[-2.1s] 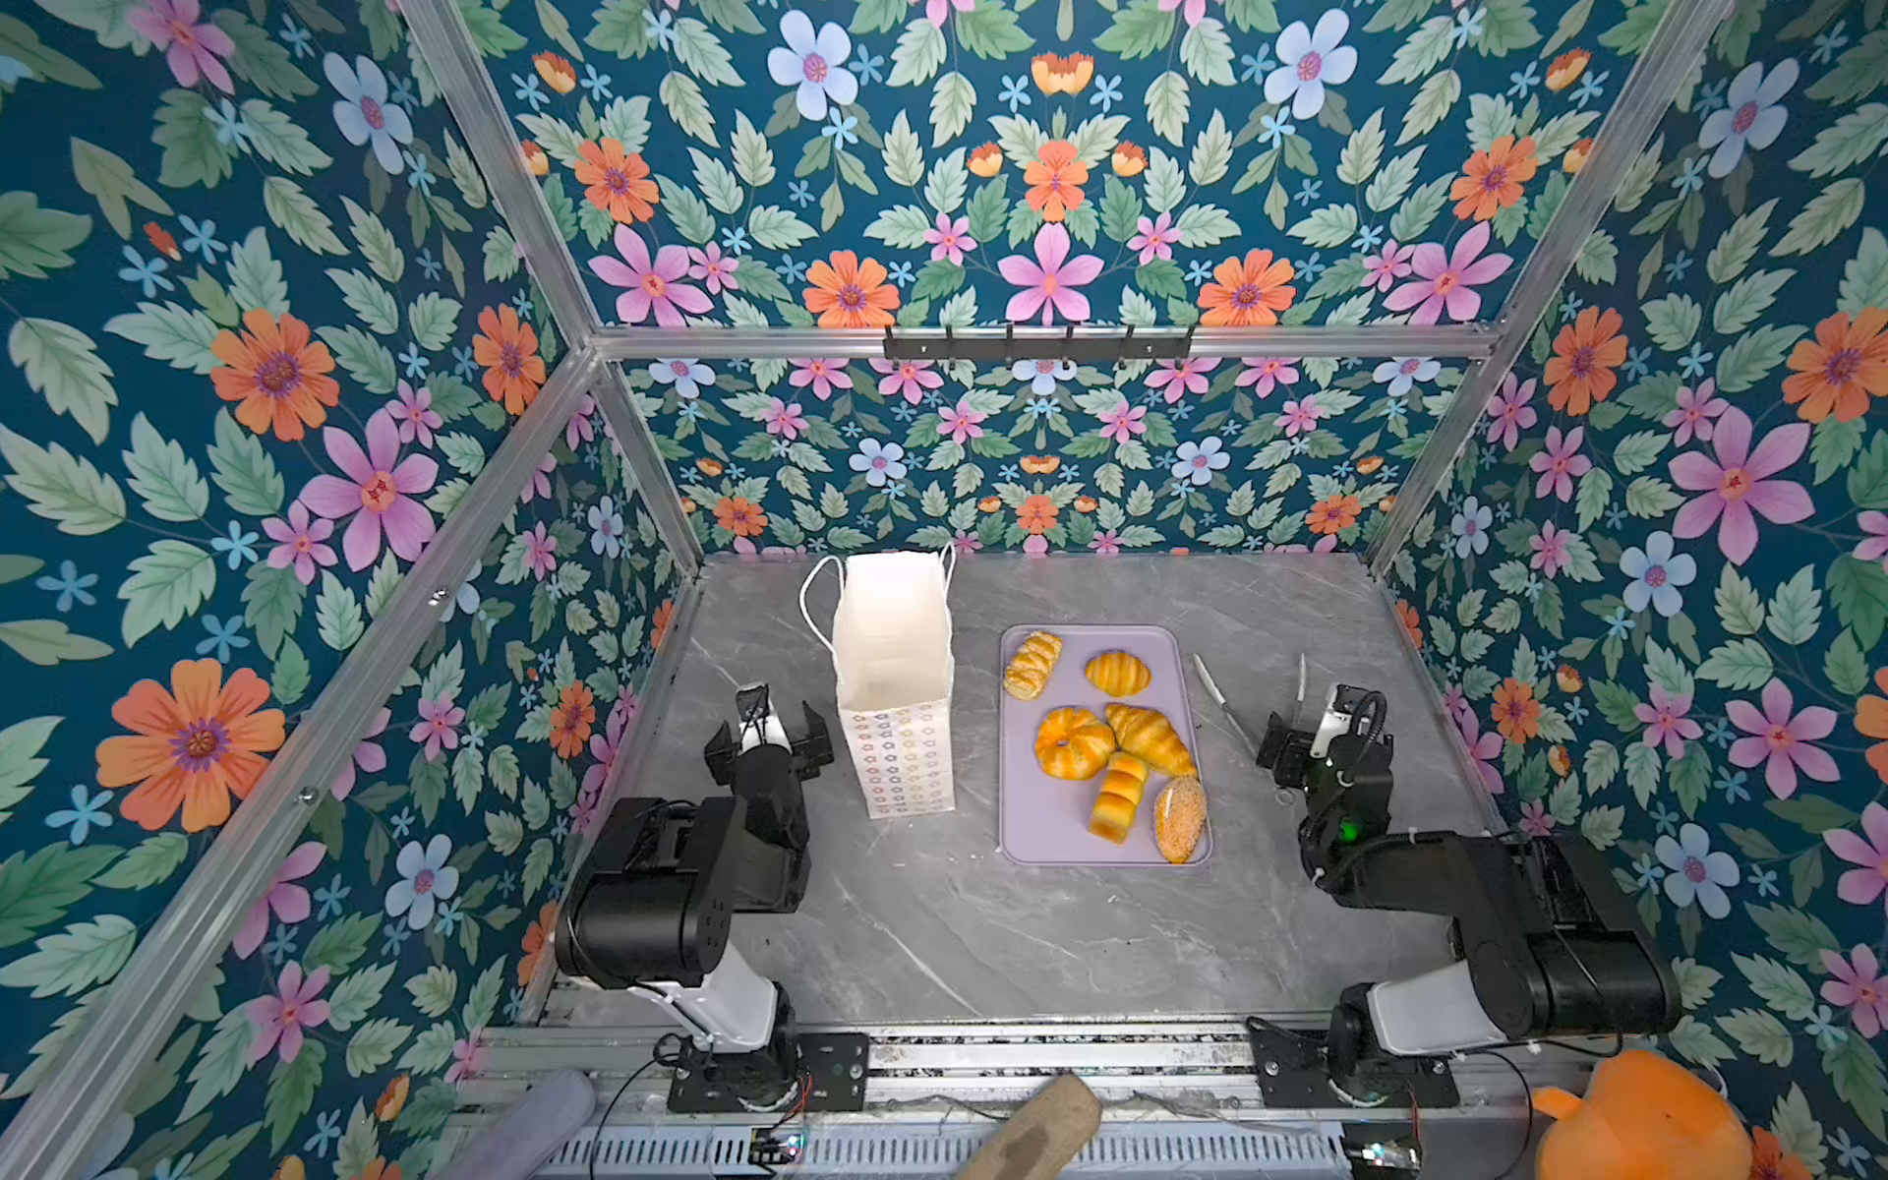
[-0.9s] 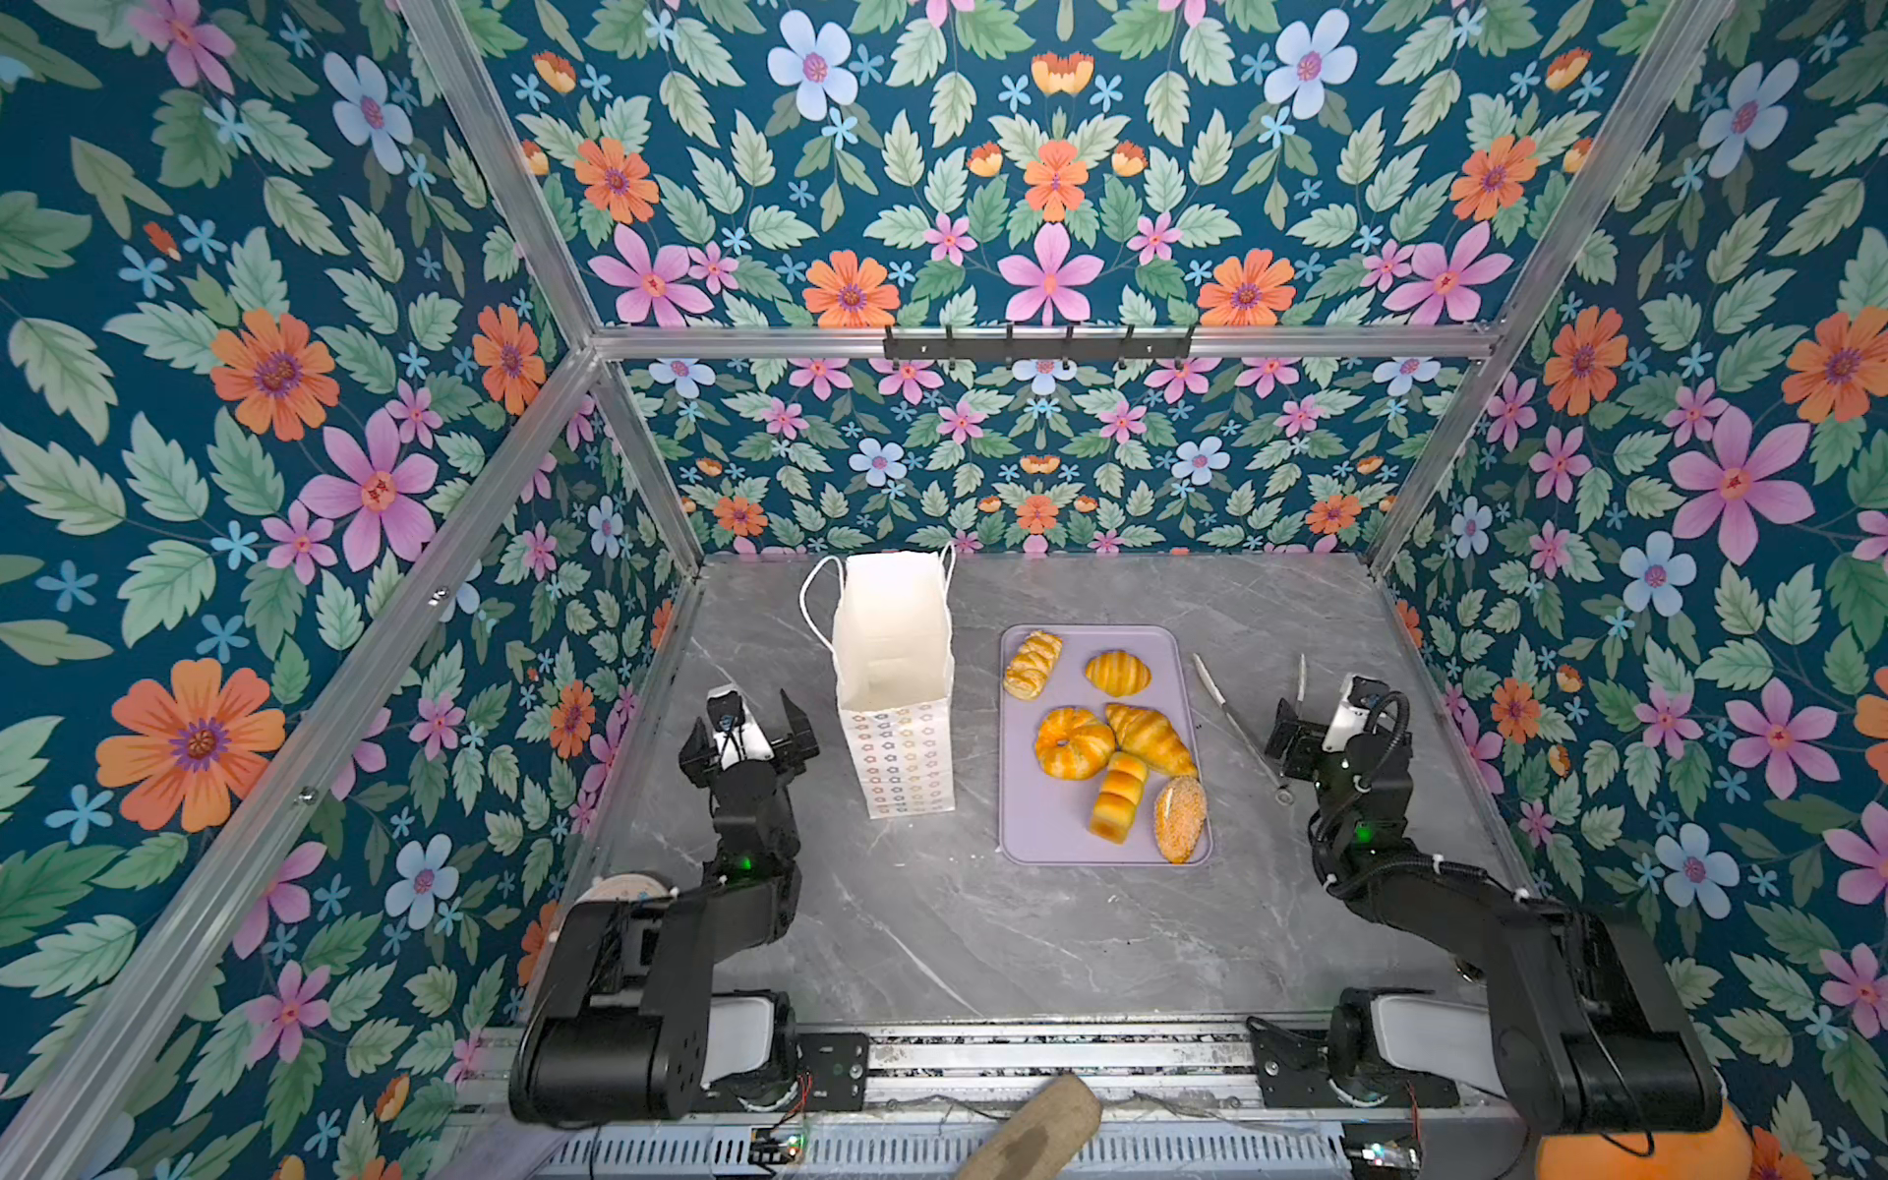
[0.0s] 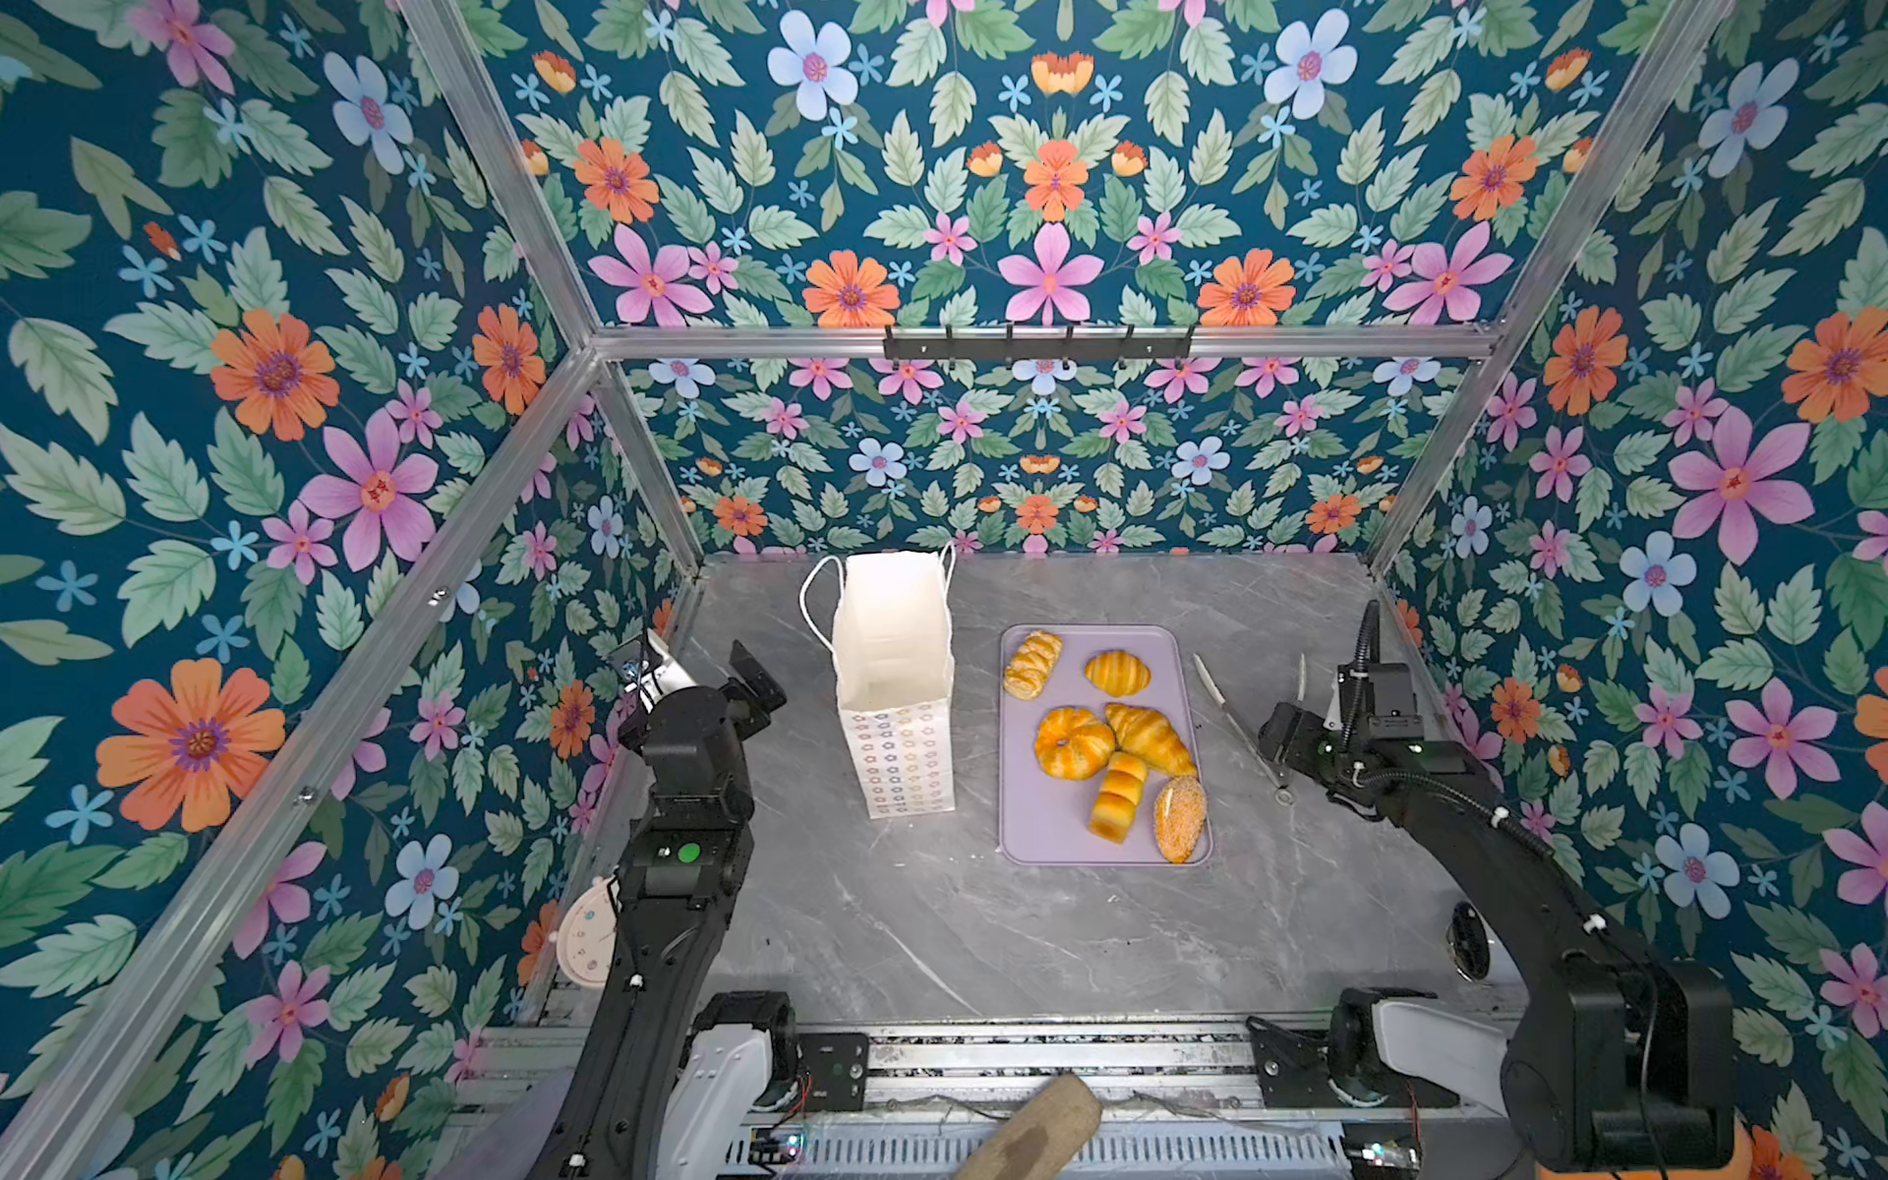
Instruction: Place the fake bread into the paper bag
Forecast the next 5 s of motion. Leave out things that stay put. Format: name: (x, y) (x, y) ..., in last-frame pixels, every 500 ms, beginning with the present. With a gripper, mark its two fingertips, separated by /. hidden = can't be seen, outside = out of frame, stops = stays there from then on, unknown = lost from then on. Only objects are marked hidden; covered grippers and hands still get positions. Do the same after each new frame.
metal tongs with white tips: (1263, 717) (1263, 717) (1263, 717) (1263, 717) (1263, 715) (1265, 711) (1270, 716) (1274, 720) (1267, 709) (1255, 675) (1192, 684)
robot's left gripper: (665, 688)/(741, 643) (698, 668)/(772, 634) (688, 664)/(768, 632) (691, 663)/(770, 632) (690, 660)/(770, 629) (689, 655)/(769, 625) (689, 653)/(769, 623) (676, 641)/(759, 612) (676, 622)/(760, 598) (732, 592)/(810, 588) (945, 550)/(1015, 598)
robot's right gripper: (1262, 736)/(1327, 768) (1247, 748)/(1314, 770) (1239, 745)/(1306, 756) (1240, 747)/(1307, 755) (1235, 740)/(1300, 748) (1243, 733)/(1294, 740) (1252, 740)/(1290, 746) (1262, 744)/(1281, 747) (1259, 726)/(1274, 728) (1244, 688)/(1255, 690) (1182, 691)/(1188, 692)

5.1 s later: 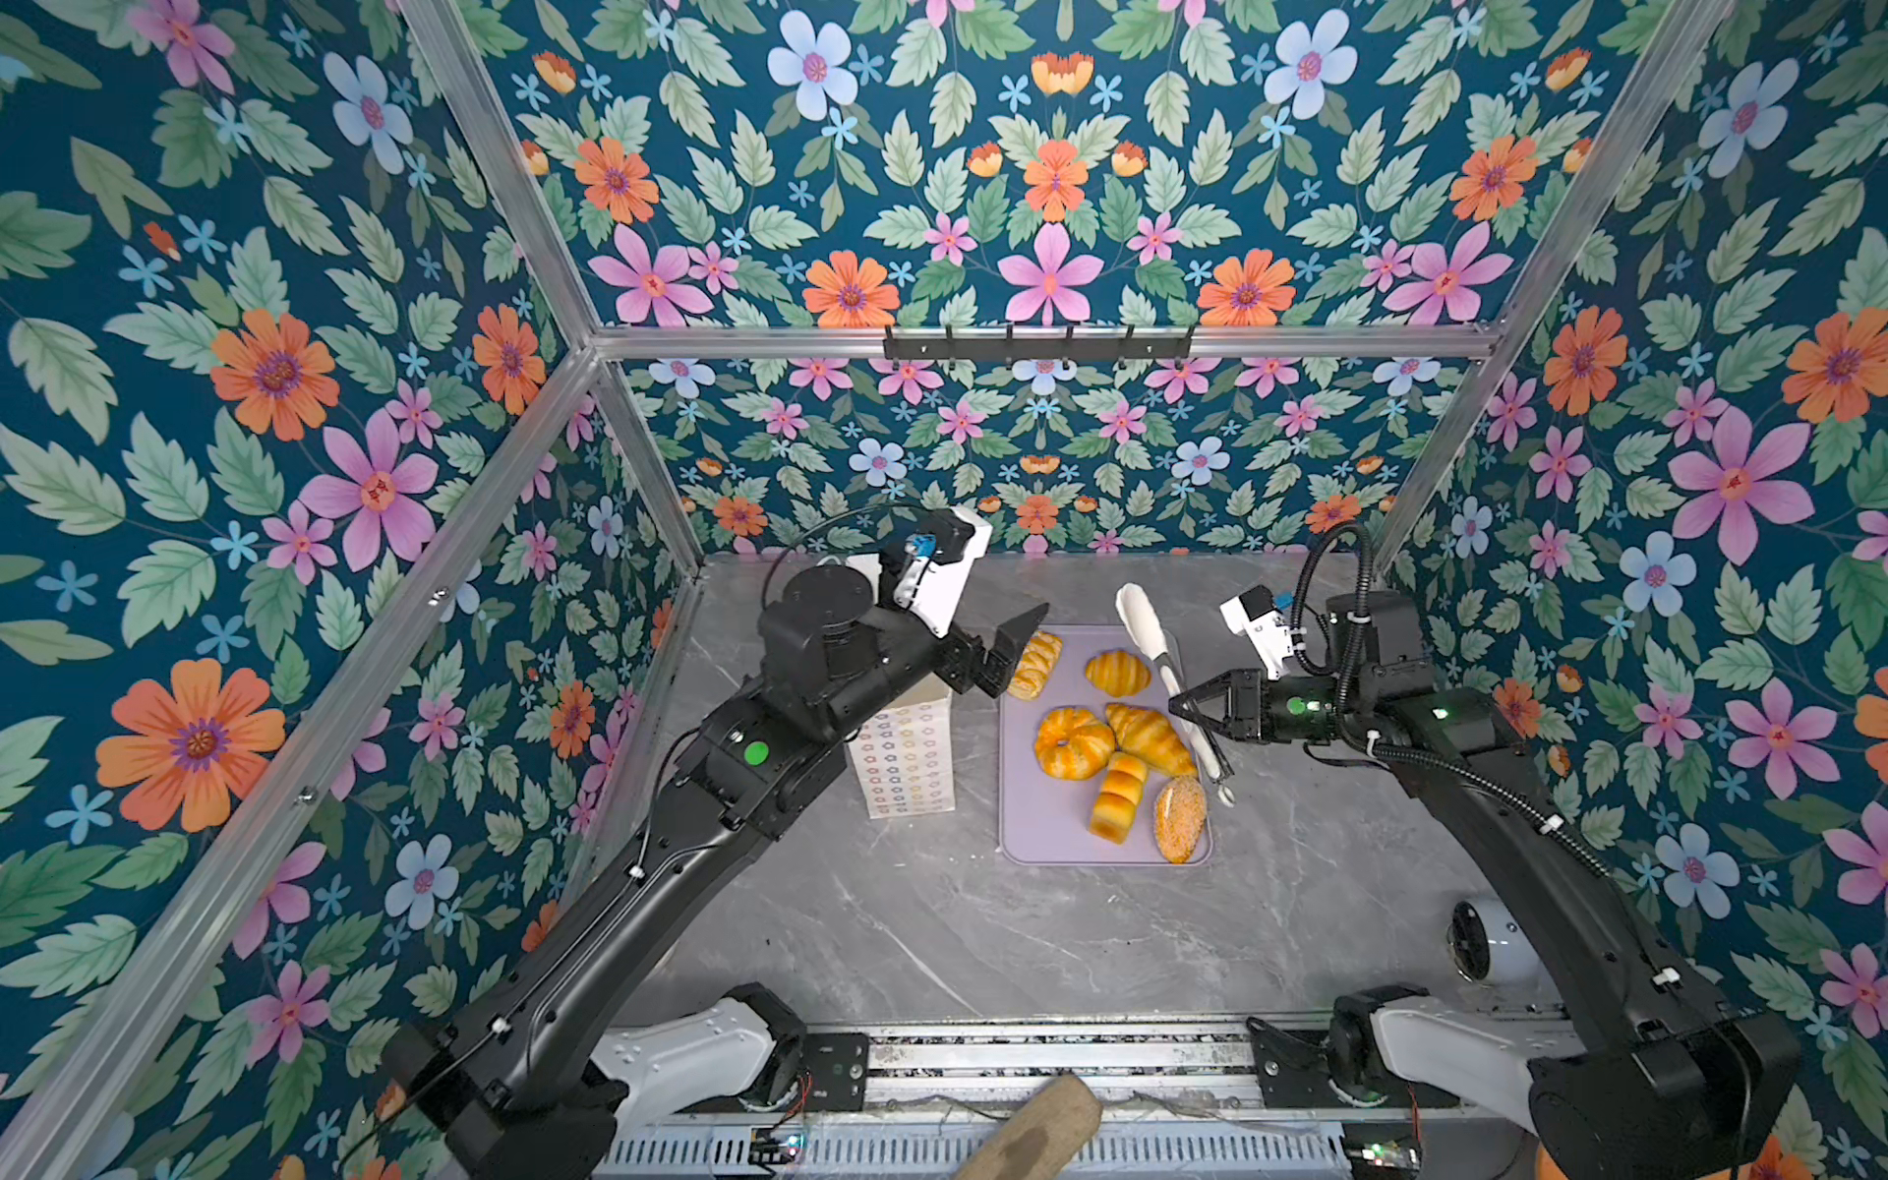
metal tongs with white tips: (1174, 687) (1171, 767) (1161, 792) (1159, 805) stops
robot's left gripper: (978, 550)/(1054, 610) (1113, 640)/(1130, 725) (1127, 707)/(1121, 775) (1139, 749)/(1129, 789) (1132, 765)/(1127, 784) (1129, 768)/(1125, 783) (1129, 768)/(1125, 783) (1118, 762)/(1114, 776) (1115, 769)/(1112, 783) (1122, 775)/(1119, 789) (1129, 777)/(1125, 791)
robot's right gripper: (1168, 706)/(1175, 708) (1144, 753)/(1150, 753) (1134, 788)/(1141, 788) (1130, 796)/(1137, 796) (1133, 802)/(1140, 802) (1133, 799)/(1143, 798) (1136, 798)/(1150, 795) (1146, 810)/(1162, 805) stops

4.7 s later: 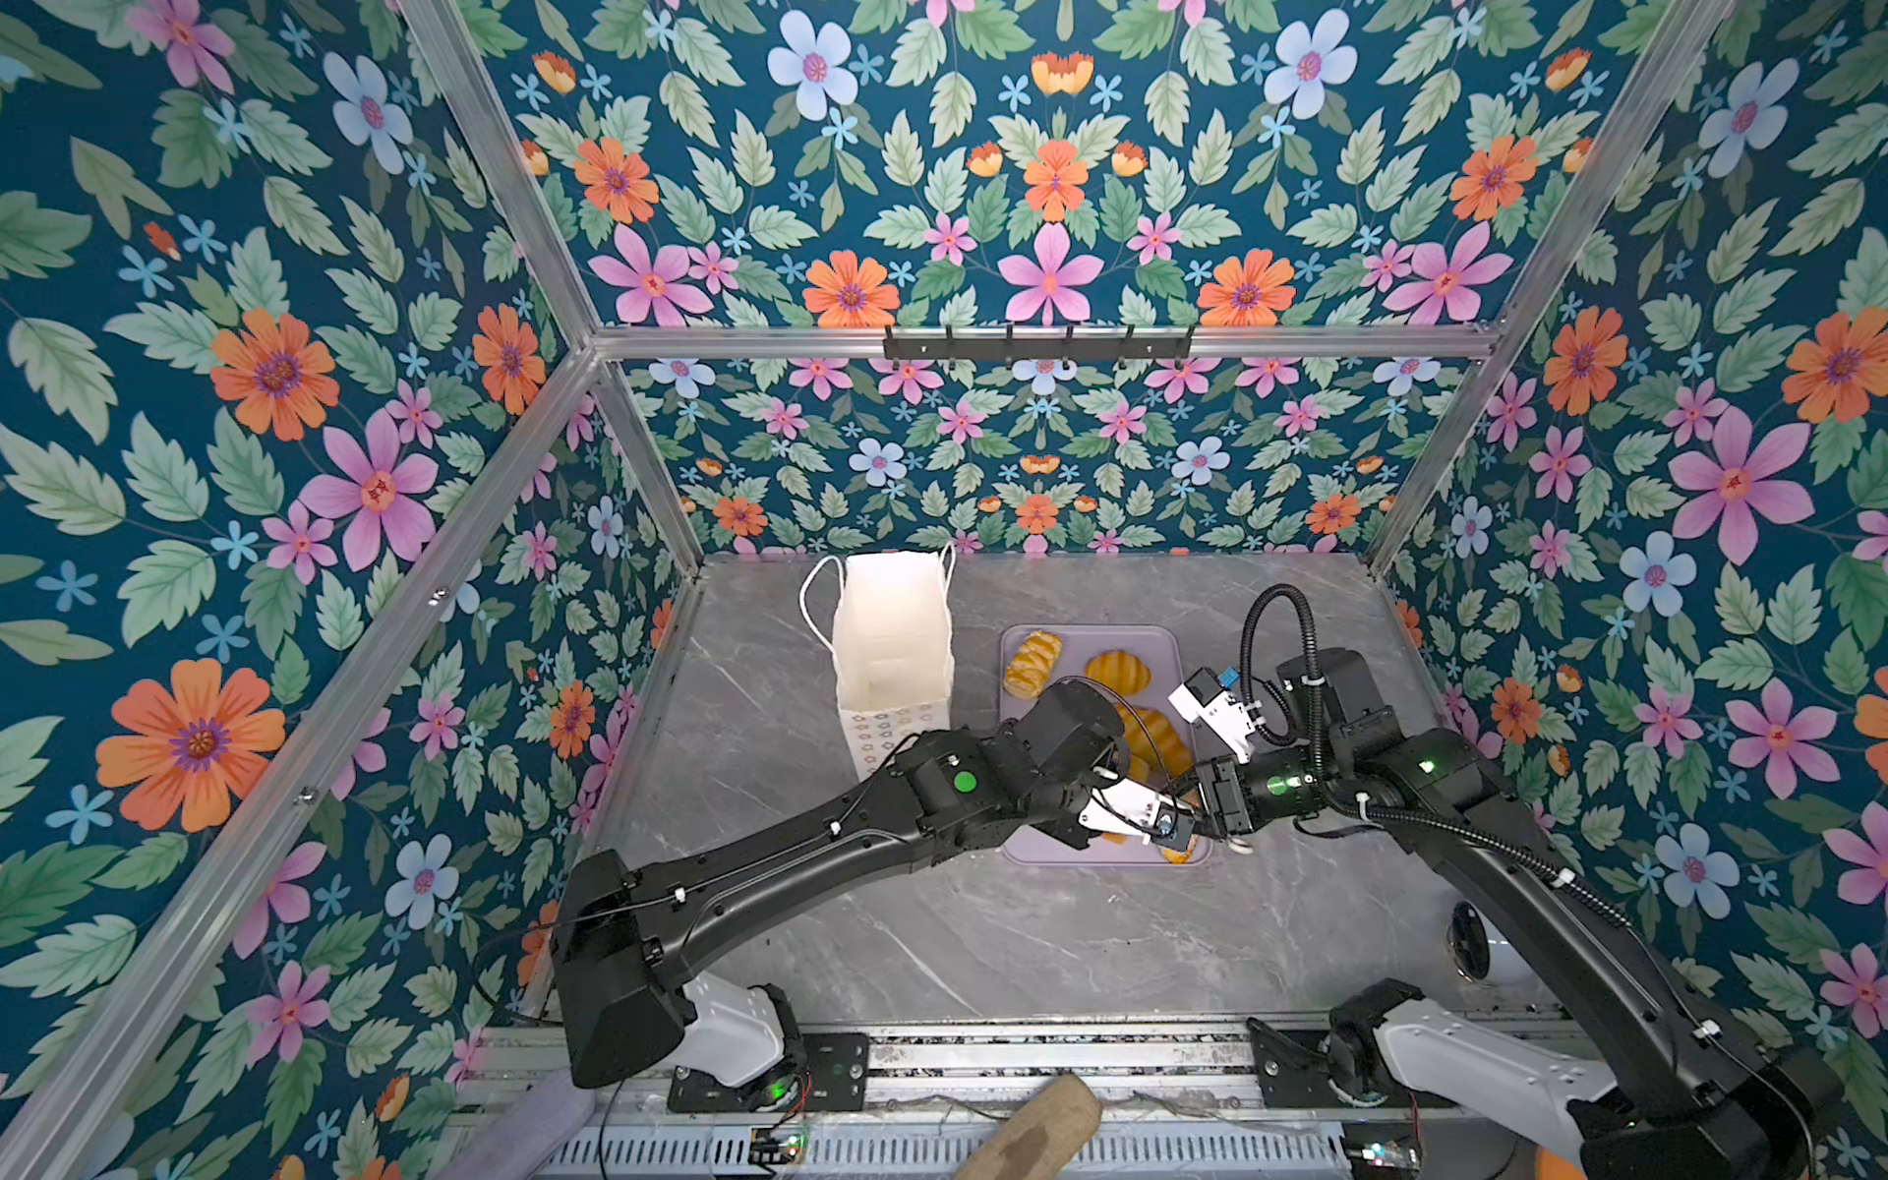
metal tongs with white tips: (1162, 808) (1163, 810) (1165, 814) (1167, 814) (1178, 808) (1193, 792) (1198, 774) (1202, 756) (1218, 765) (1243, 808) (1244, 829)
robot's left gripper: (1128, 774)/(1124, 788) (1130, 781)/(1127, 795) (1132, 782)/(1128, 796) (1129, 782)/(1125, 796) (1134, 723)/(1128, 797) (1049, 580)/(1100, 659) (829, 512)/(909, 516) (785, 610)/(859, 593) (798, 656)/(867, 642) (804, 655)/(870, 644) (825, 673)/(864, 666)
robot's right gripper: (1139, 813)/(1154, 809) (1138, 815)/(1152, 812) (1139, 816)/(1152, 813) (1140, 816)/(1148, 814) (1151, 805)/(1158, 802) (1181, 791)/(1191, 788) (1206, 765)/(1219, 762) (1204, 761)/(1218, 759) (1203, 772)/(1220, 771) (1244, 835)/(1266, 837) (1239, 856)/(1266, 859)

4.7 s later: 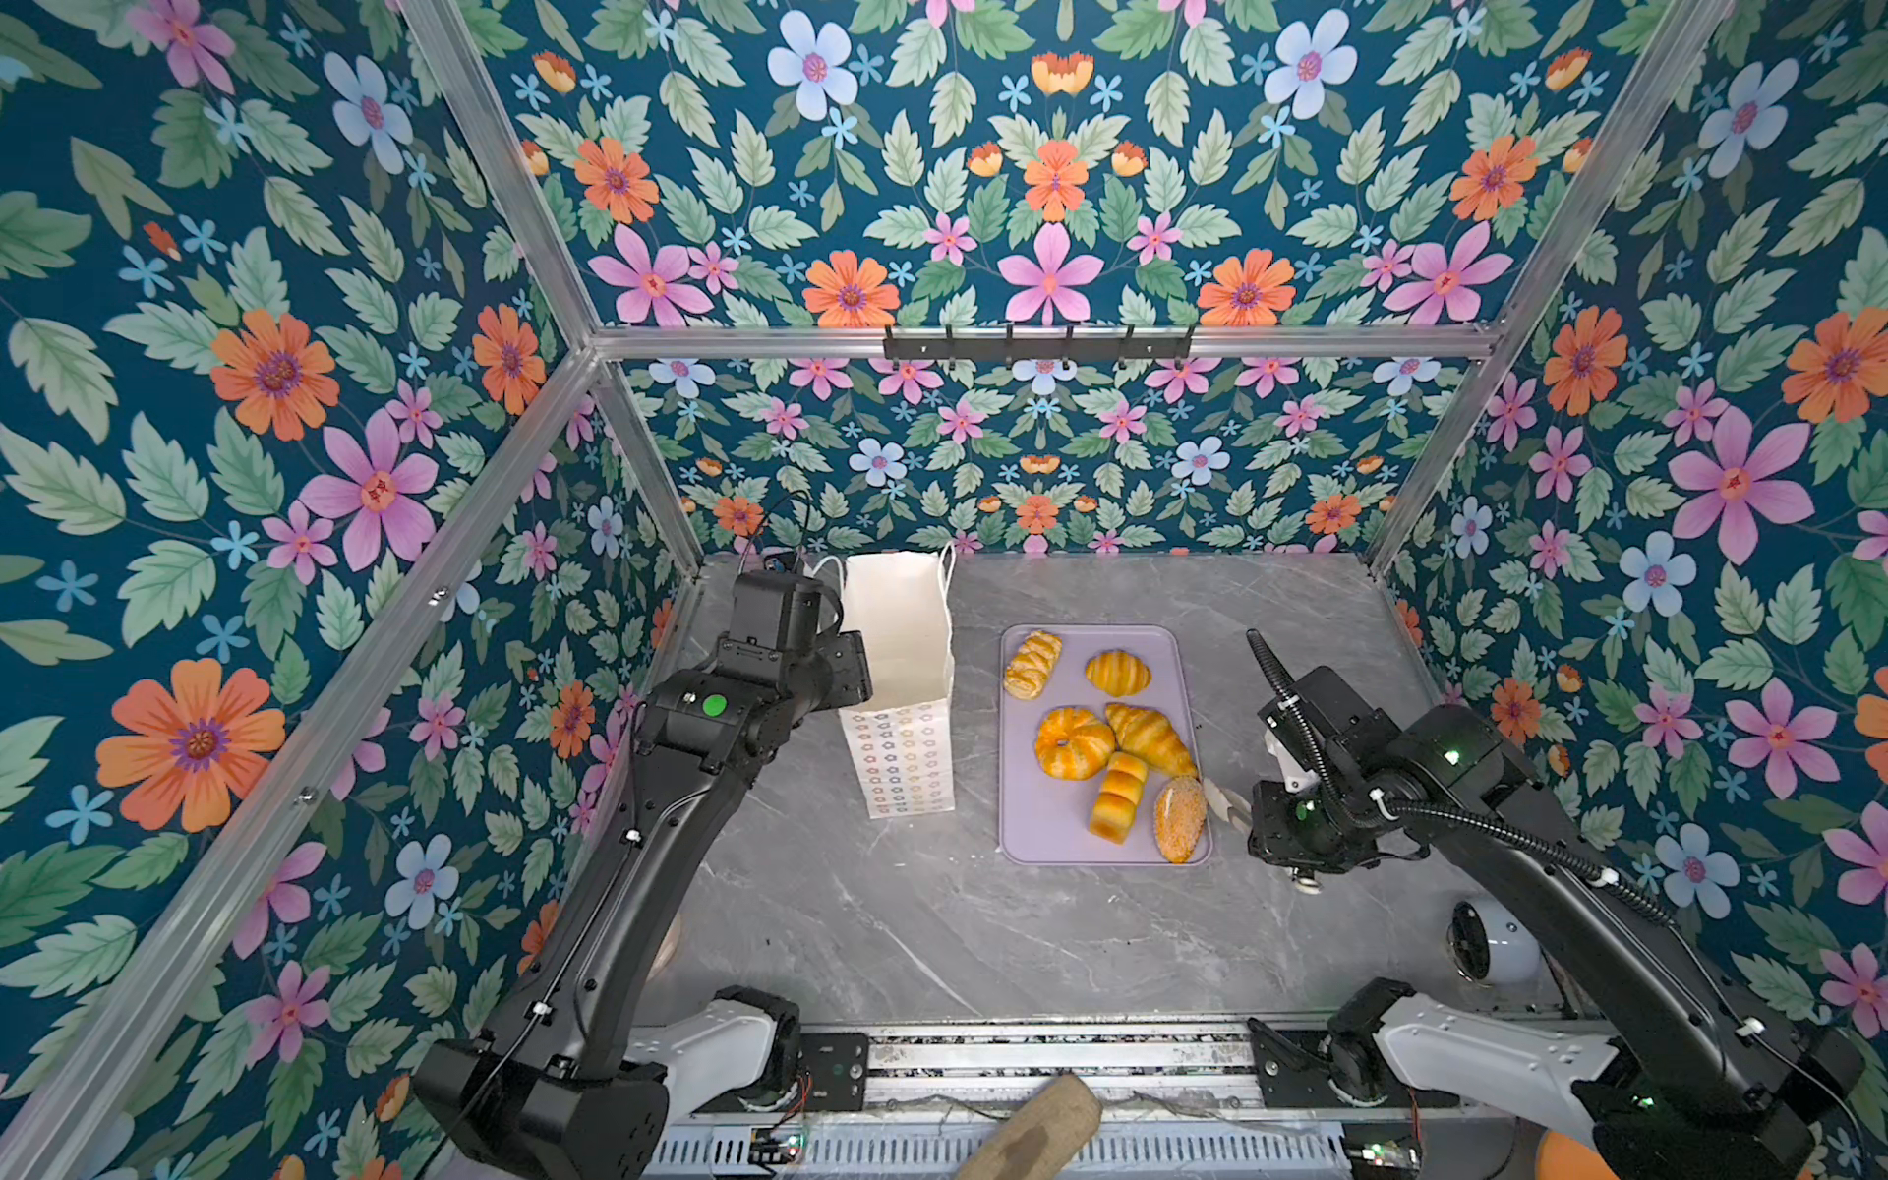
metal tongs with white tips: (1254, 829) (1237, 829) (1220, 829) (1205, 829) (1200, 829) (1198, 829) (1193, 831) (1190, 836) (1192, 832) (1197, 822) (1189, 775)
oval sesame bread loaf: (1177, 817) (1177, 817) (1177, 817) (1177, 817) (1177, 817) (1177, 817) (1177, 817) (1177, 817) (1178, 814) (1180, 809) (1155, 747)
robot's right gripper: (1250, 850)/(1275, 853) (1232, 856)/(1263, 860) (1214, 852)/(1252, 857) (1200, 850)/(1238, 854) (1193, 848)/(1232, 853) (1194, 849)/(1234, 854) (1187, 851)/(1227, 855) (1186, 852)/(1223, 856) (1187, 861)/(1222, 864) (1192, 846)/(1219, 849) (1209, 815)/(1235, 816)

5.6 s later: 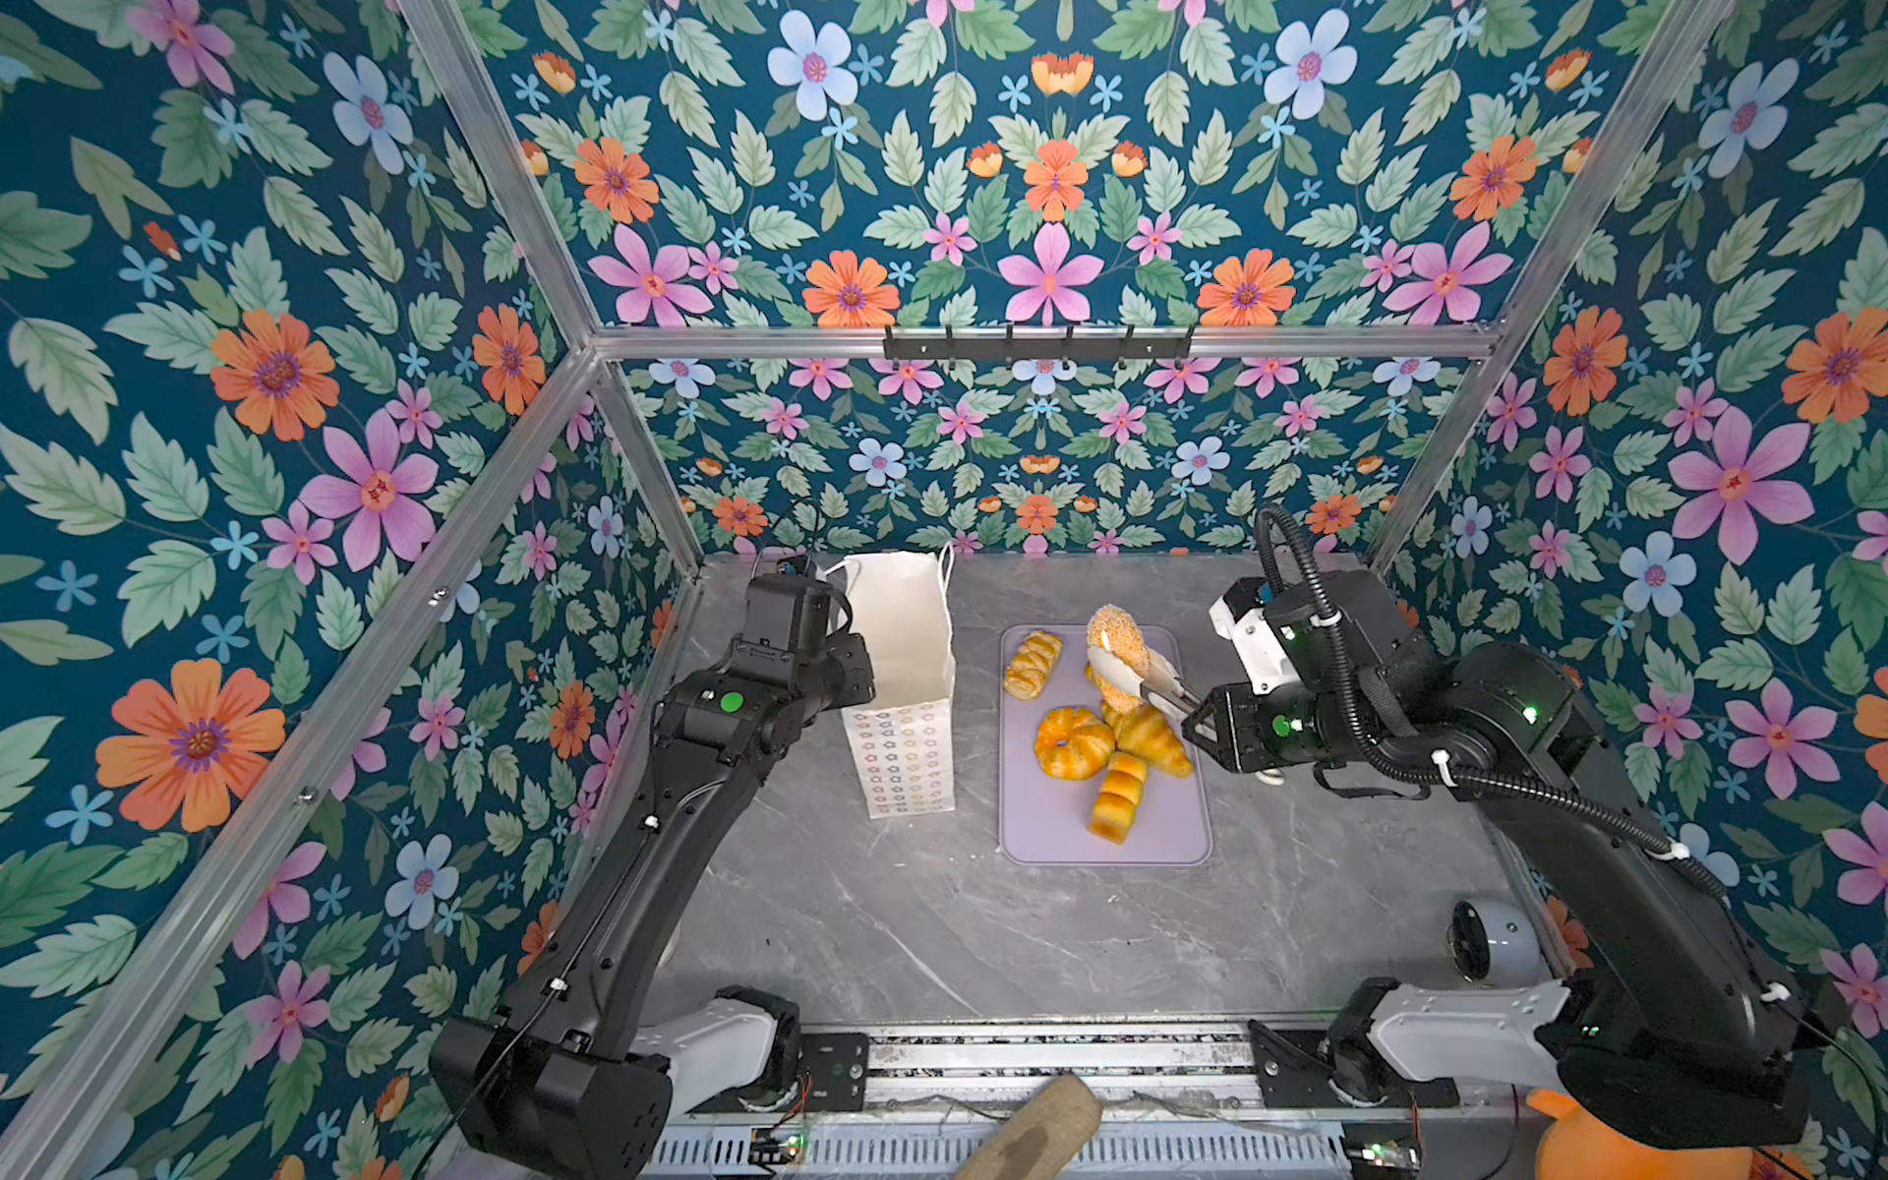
metal tongs with white tips: (1177, 708) (1104, 663) (1033, 634) (996, 628) (959, 622) (956, 640) (954, 655) (948, 664) stops
oval sesame bread loaf: (1118, 655) (1027, 615) (944, 590) (920, 589) (897, 587) (907, 611) (910, 631) (904, 645) stops
robot's right gripper: (1185, 727)/(1208, 725) (1124, 677)/(1144, 673) (1063, 666)/(1079, 659) (986, 657)/(1004, 651) (971, 646)/(992, 642) (969, 666)/(992, 660) (963, 678)/(986, 672) (954, 687)/(977, 680) stops

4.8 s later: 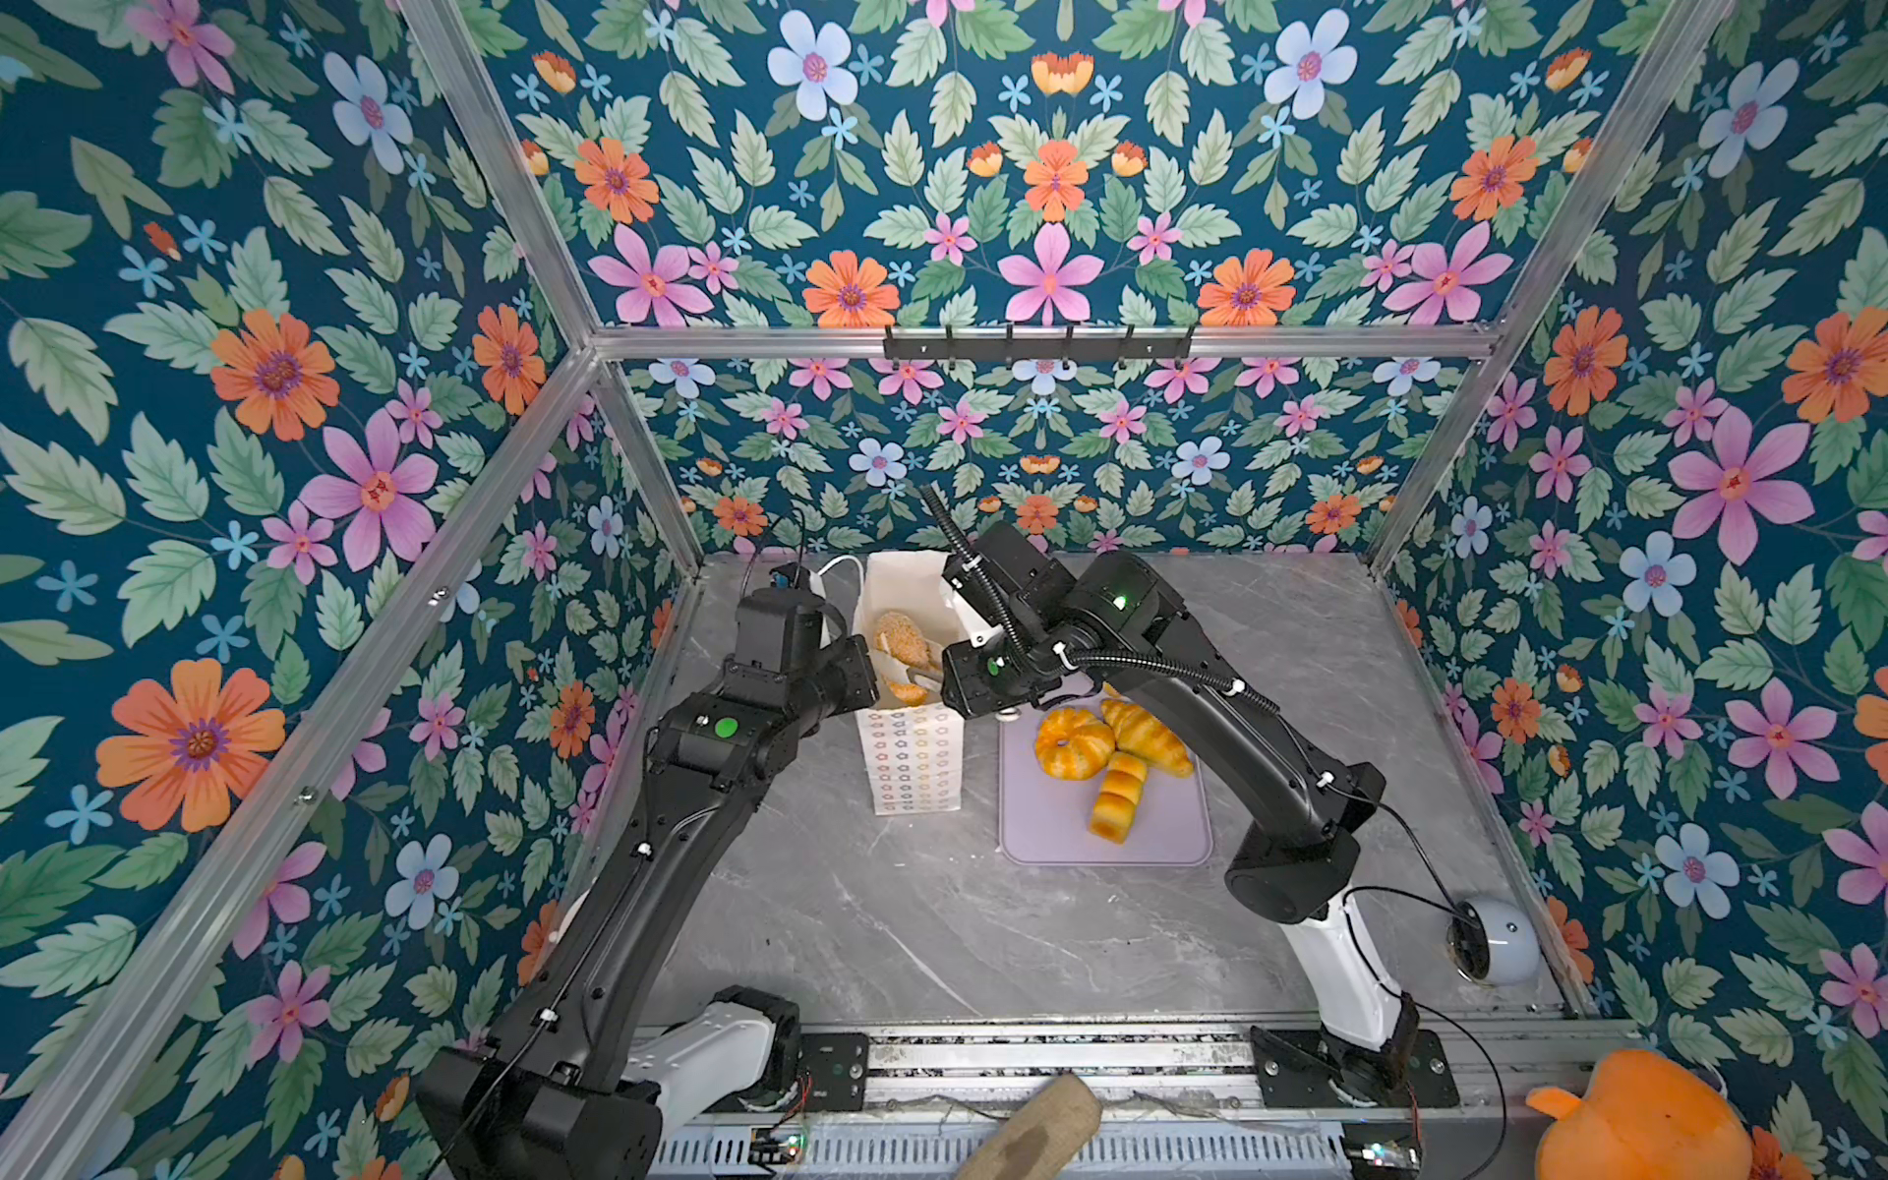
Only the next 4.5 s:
metal tongs with white tips: (944, 673) (945, 665) (947, 644) (979, 609) (1113, 640) (1179, 747) (1154, 806) (1134, 813) stops
robot's right gripper: (947, 697)/(977, 688) (949, 694)/(982, 683) (954, 674)/(987, 663) (989, 637)/(1022, 625) (1131, 662)/(1165, 651) (1188, 779)/(1224, 774) (1149, 838)/(1185, 843) (1133, 848)/(1172, 851) (1137, 842)/(1178, 844) (1132, 830)/(1172, 832)

